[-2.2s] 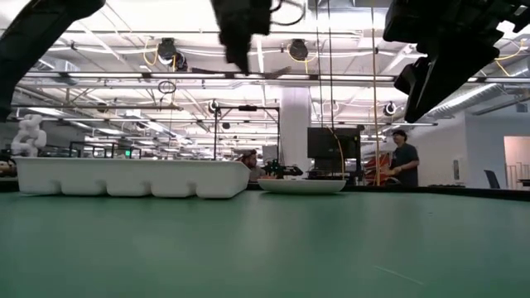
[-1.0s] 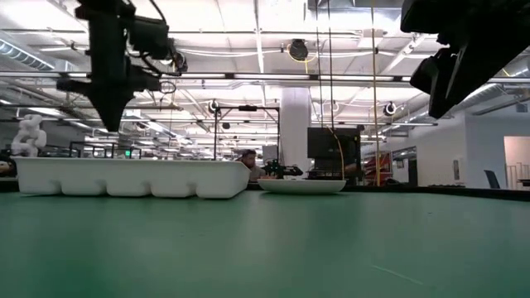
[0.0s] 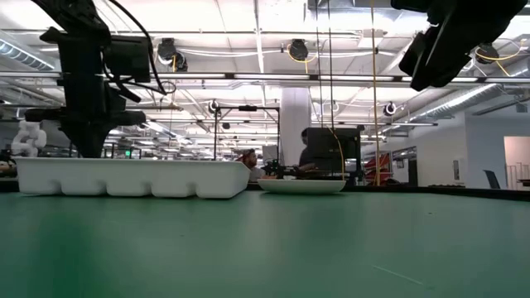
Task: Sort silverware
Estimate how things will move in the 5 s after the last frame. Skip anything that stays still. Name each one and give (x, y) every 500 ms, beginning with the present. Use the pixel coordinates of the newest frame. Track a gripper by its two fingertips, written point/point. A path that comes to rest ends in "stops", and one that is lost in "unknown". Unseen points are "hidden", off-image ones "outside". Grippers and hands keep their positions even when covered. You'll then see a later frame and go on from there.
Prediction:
robot's left gripper: (93, 164)/(94, 164) (97, 164)/(98, 164) (91, 163)/(104, 164) (121, 142)/(135, 141) (204, 64)/(212, 55) outside (174, 2)/outside (148, 31)/(140, 18) (145, 60)/(137, 46) (144, 62)/(135, 48) (143, 88)/(136, 78)
robot's right gripper: (427, 70)/(415, 86) (427, 69)/(415, 86) (427, 69)/(415, 86) (427, 69)/(415, 86) (427, 69)/(415, 86) (341, 8)/(337, 23) (305, 7)/(307, 19) (343, 12)/(343, 23) (375, 46)/(371, 58) (383, 63)/(378, 75) (393, 91)/(388, 100)

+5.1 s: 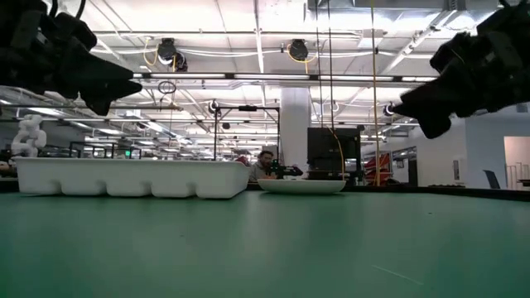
robot's left gripper: (142, 90)/(134, 79) (140, 100)/(132, 91) stops
robot's right gripper: (398, 95)/(392, 105) (414, 121)/(406, 128) (421, 106)/(411, 113) stops

